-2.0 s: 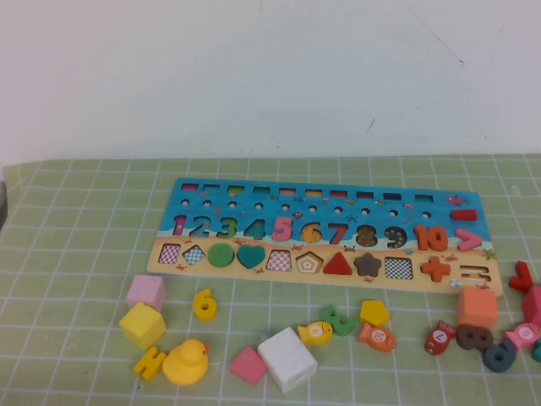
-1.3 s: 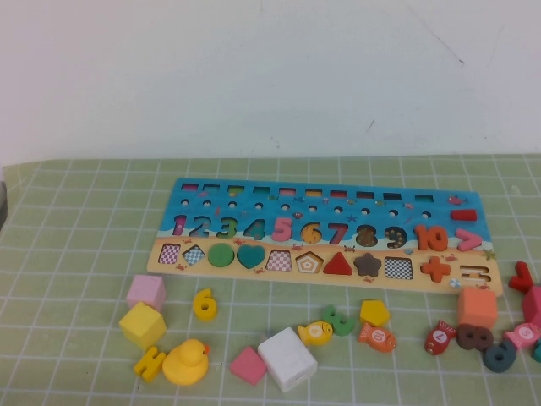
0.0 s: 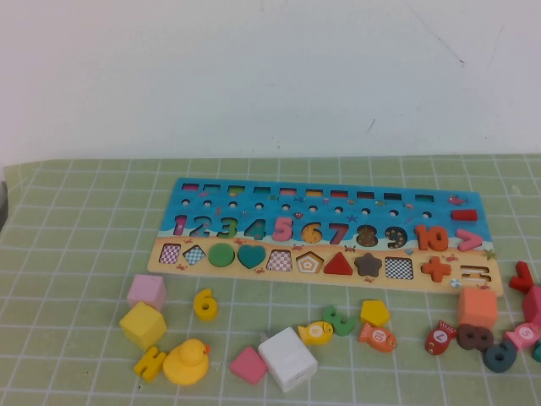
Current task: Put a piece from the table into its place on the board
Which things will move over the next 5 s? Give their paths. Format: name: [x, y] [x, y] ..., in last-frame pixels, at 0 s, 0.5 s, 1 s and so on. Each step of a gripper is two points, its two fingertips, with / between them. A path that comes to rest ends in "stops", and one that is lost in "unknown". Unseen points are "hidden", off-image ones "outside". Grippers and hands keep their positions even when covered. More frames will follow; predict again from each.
yellow number 6 piece: [205, 304] [205, 304] [205, 304] [205, 304] [205, 304] [201, 305] [198, 306] [195, 308] [192, 311] stops
robot's left gripper: outside outside [73, 214]/[73, 214] [154, 232]/[159, 232] [191, 280]/[218, 279] [194, 292]/[226, 291] [182, 298]/[205, 299] [186, 298]/[204, 299] [185, 299]/[202, 301] [178, 301]/[207, 305] [179, 307]/[201, 310]

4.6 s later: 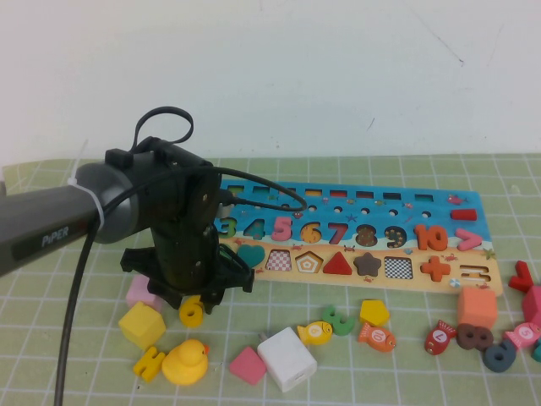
yellow number 6 piece: [191, 311] [188, 313] [221, 255] [297, 229] [315, 232] [309, 230] stops
robot's left gripper: [179, 301]/[206, 305] [179, 306]/[201, 310] [210, 252]/[230, 253] [304, 222]/[322, 221] [312, 222]/[329, 223] [299, 222]/[317, 224] [302, 223]/[320, 224] [303, 223]/[321, 223] [299, 223]/[317, 223] [301, 224]/[321, 225] [299, 211]/[326, 213]

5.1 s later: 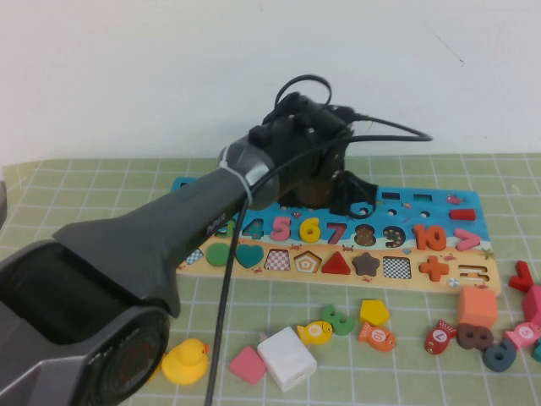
robot's left gripper: [304, 202]/[332, 205] [327, 209]/[328, 210] [269, 91]/[269, 91] outside outside [117, 243]/[117, 243] [61, 272]/[61, 272] outside outside outside outside

